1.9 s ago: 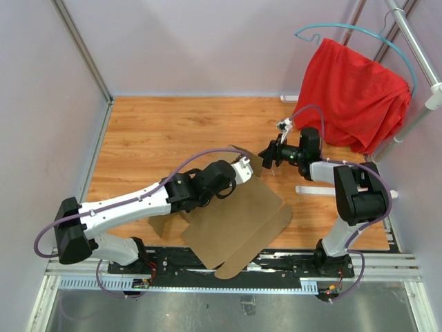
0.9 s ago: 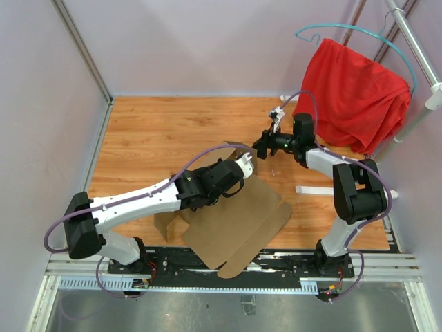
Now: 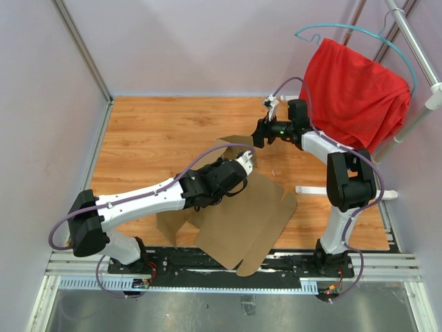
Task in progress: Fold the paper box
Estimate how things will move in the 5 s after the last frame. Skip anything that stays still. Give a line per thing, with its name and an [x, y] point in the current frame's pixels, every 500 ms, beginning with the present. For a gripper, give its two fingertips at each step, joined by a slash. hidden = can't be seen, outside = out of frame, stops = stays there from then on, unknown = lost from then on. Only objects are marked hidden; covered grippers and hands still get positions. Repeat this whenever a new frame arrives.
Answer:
brown cardboard box: [229, 204] [229, 205] [230, 205] [231, 204] [232, 204] [231, 204] [223, 204] [229, 203] [241, 195] stops
robot's left gripper: [207, 166]/[207, 166] [207, 167]/[207, 167] [209, 169]/[209, 169] [211, 170]/[211, 170] [212, 169]/[212, 169] [210, 170]/[210, 170] [206, 164]/[213, 173] [176, 154]/[200, 162] [171, 161]/[191, 164] [164, 168]/[178, 166] [174, 175]/[190, 175]
robot's right gripper: [245, 142]/[251, 136] [246, 162]/[252, 156] [239, 165]/[243, 155] [234, 170]/[238, 157] [230, 159]/[231, 157] [226, 158]/[226, 158] [232, 159]/[233, 158] [249, 161]/[250, 161] [275, 157]/[276, 157] [279, 160]/[280, 160] [280, 160]/[281, 160]

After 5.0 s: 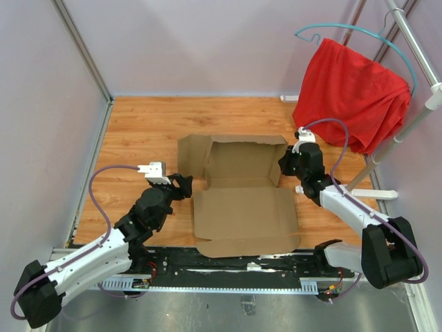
brown cardboard box: [242, 193] [242, 197] [242, 197] [241, 197] [241, 199] [240, 202] [240, 202] [242, 203] [243, 204] [240, 207] [235, 211]
robot's left gripper: [174, 175]/[191, 175] [173, 175]/[189, 175] [184, 174]/[184, 174] [193, 178]/[199, 181] [192, 179]/[201, 184] [181, 171]/[196, 180] [153, 174]/[168, 171] [167, 178]/[185, 177] [177, 174]/[194, 178] [187, 177]/[203, 184] [190, 173]/[204, 177]
robot's right gripper: [280, 161]/[281, 161] [278, 163]/[279, 163] [278, 163]/[279, 163] [277, 164]/[278, 163] [274, 164]/[275, 164] [273, 164]/[274, 164] [273, 164]/[274, 164] [273, 165]/[274, 164] [271, 165]/[272, 165] [269, 165]/[270, 165] [264, 171]/[265, 171]

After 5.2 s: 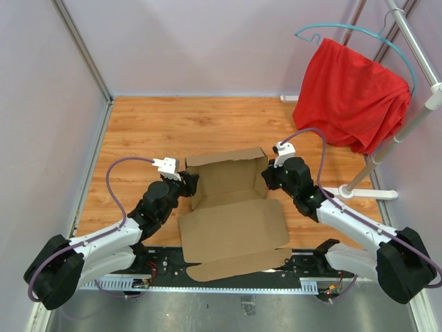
brown cardboard box: [233, 212] [231, 212] [231, 214] [234, 214] [236, 214] [239, 215] [237, 220] [235, 225] [237, 224] stops
robot's left gripper: [187, 172]/[198, 174] [186, 169]/[187, 169] [186, 174]/[191, 174] [192, 179]/[192, 179] [194, 176]/[194, 176] [191, 181]/[199, 181] [189, 182]/[200, 182] [191, 184]/[192, 184] [195, 183]/[195, 183] [194, 184]/[194, 184] [191, 185]/[192, 185]
robot's right gripper: [263, 172]/[264, 172] [263, 175]/[264, 174] [264, 174]/[265, 174] [264, 174]/[265, 173] [265, 173]/[266, 173] [261, 170]/[262, 170] [257, 166]/[258, 166] [245, 166]/[267, 156] [253, 171]/[273, 162] [259, 179]/[265, 177] [259, 173]/[260, 172]

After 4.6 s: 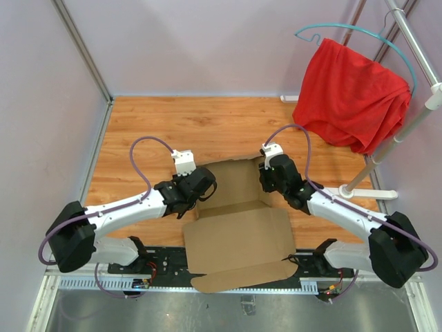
brown cardboard box: [237, 223] [239, 221] [241, 220] [242, 221] [236, 192] [228, 179] [219, 171] [215, 172] stops
robot's left gripper: [193, 184]/[194, 184] [191, 185]/[191, 185] [193, 185]/[194, 185] [192, 193]/[193, 193] [179, 184]/[180, 183] [178, 198]/[178, 197] [169, 197]/[177, 174] [170, 184]/[182, 163] [173, 158]/[178, 155] [136, 158]/[144, 153] [122, 171]/[132, 166]
robot's right gripper: [260, 178]/[264, 177] [259, 172]/[260, 172] [245, 167]/[269, 159] [267, 160]/[294, 152] [272, 164]/[300, 156] [274, 165]/[302, 157] [272, 166]/[300, 158] [245, 174]/[268, 166] [216, 166]/[236, 163] [180, 180]/[199, 185] [177, 188]/[193, 197]

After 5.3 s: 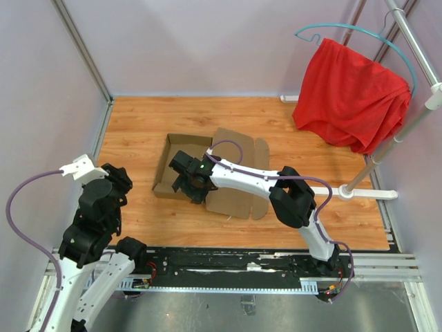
brown cardboard box: [215, 172] [206, 164] [210, 173] [215, 179] [217, 176] [226, 165] [226, 165] [226, 165] [225, 164] [223, 164] [224, 168]
robot's left gripper: [113, 172]/[122, 167] [112, 174]/[121, 169] [123, 170]/[132, 166] [147, 172]/[157, 169] [154, 174]/[164, 170] [164, 177]/[175, 171] [167, 157]/[181, 148] [170, 160]/[178, 153] [156, 158]/[165, 152] [155, 165]/[165, 160] [155, 166]/[165, 160]
robot's right gripper: [178, 192]/[192, 201] [183, 193]/[191, 199] [238, 185]/[249, 185] [248, 175]/[264, 170] [264, 184]/[266, 184] [261, 188]/[264, 188] [260, 159]/[284, 161] [259, 163]/[277, 165] [259, 184]/[267, 183] [260, 179]/[262, 178] [263, 180]/[265, 179]

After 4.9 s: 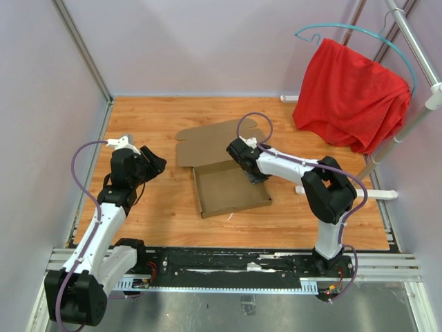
robot's left gripper: [155, 166]/[165, 160] [154, 168]/[168, 160] [161, 167]/[177, 155] [164, 155]/[179, 143] [172, 149]/[184, 140] [180, 141]/[192, 133] [167, 154]/[182, 145] [172, 158]/[186, 150] [178, 150]/[191, 143] [166, 159]/[181, 151] [172, 158]/[185, 150]
robot's right gripper: [264, 179]/[265, 179] [258, 184]/[270, 181] [263, 151]/[282, 154] [253, 146]/[269, 149] [251, 144]/[264, 146] [247, 146]/[260, 146] [249, 145]/[264, 145] [247, 149]/[261, 149] stops

